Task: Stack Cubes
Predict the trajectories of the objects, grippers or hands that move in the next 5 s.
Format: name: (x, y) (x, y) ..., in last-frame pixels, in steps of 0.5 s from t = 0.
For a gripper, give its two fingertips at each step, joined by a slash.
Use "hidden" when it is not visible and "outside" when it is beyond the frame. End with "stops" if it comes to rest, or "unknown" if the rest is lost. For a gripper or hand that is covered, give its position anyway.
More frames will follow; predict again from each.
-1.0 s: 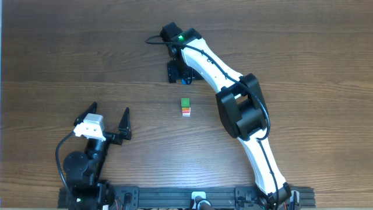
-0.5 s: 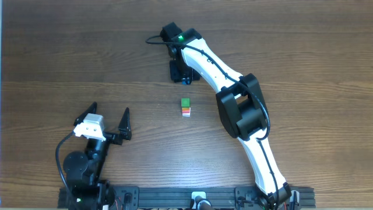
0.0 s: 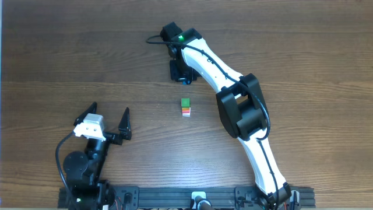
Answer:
blue cube: (185, 79) (185, 74) (185, 68) (182, 85) (182, 99) (183, 101) stops
robot's right gripper: (184, 80)/(189, 79) (185, 80)/(188, 79) (184, 69)/(188, 69) (186, 87)/(190, 87) (180, 99)/(184, 98) (182, 101)/(186, 101) stops

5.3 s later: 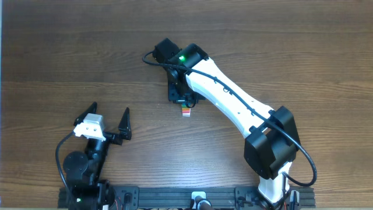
robot's right gripper: (184, 100)/(188, 100) (184, 100)/(188, 100) (181, 101)/(191, 100) (168, 93)/(196, 91) (231, 53)/(258, 58) (244, 37)/(276, 37) (254, 57)/(289, 58) (271, 88)/(305, 90) (262, 103)/(294, 102) (249, 108)/(280, 104) (249, 108)/(279, 104)

